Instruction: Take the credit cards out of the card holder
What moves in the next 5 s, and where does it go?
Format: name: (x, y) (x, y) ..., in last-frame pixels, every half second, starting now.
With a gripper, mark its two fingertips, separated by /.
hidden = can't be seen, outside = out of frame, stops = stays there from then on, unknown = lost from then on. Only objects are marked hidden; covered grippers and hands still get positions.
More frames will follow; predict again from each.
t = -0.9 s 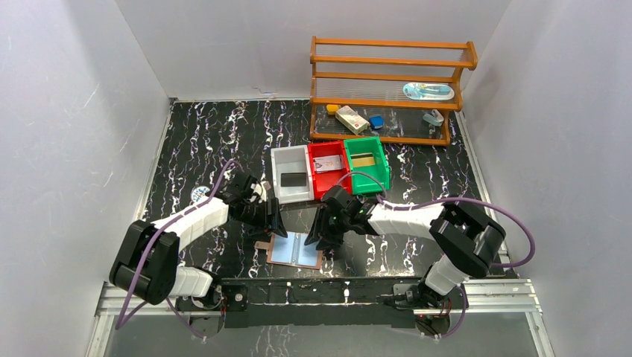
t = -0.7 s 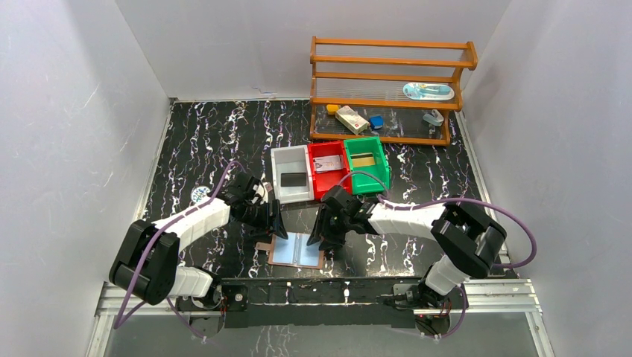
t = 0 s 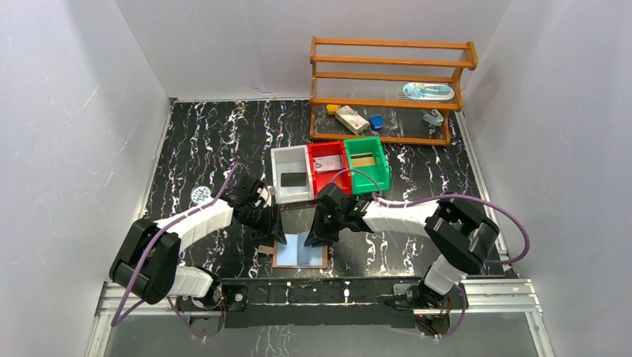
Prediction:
brown card holder with blue sleeves: (299, 251) (300, 251) (300, 251) (299, 251) (300, 251) (300, 251) (301, 251) (301, 251) (293, 251) (284, 252) (281, 252)
robot's right gripper: (306, 244)/(308, 244) (305, 238)/(317, 242) (309, 242)/(323, 246) (303, 244)/(320, 247) (302, 246)/(315, 247) (296, 245)/(307, 245) (302, 242)/(321, 243) (303, 245)/(324, 246) (305, 246)/(315, 246) (293, 245)/(303, 246) (291, 242)/(294, 243)

